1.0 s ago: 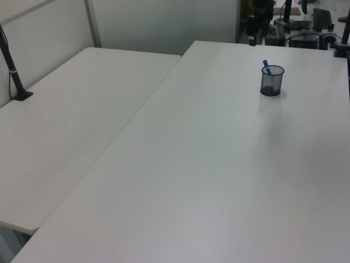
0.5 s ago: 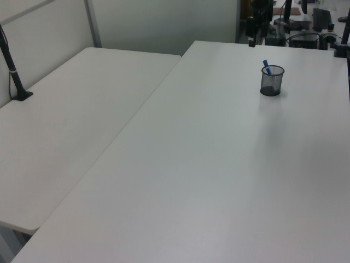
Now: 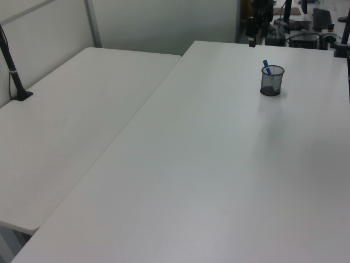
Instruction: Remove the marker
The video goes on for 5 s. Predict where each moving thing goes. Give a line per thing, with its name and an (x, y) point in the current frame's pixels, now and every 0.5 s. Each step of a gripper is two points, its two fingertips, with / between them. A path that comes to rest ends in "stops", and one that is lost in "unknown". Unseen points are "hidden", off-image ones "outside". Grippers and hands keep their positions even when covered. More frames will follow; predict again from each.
blue and white marker: (270, 76) (270, 76) (270, 76) (270, 76) (270, 75) (266, 62) (258, 46) (253, 90) (252, 119) stops
gripper: (264, 37)/(252, 47) (267, 33)/(253, 41) (270, 51)/(256, 59) (267, 61)/(258, 67) (264, 65)/(261, 67) (259, 49)/(257, 51) (252, 28)/(249, 29) (242, 76)/(240, 78) (236, 110)/(233, 114) (234, 103)/(227, 114) (240, 57)/(230, 66)

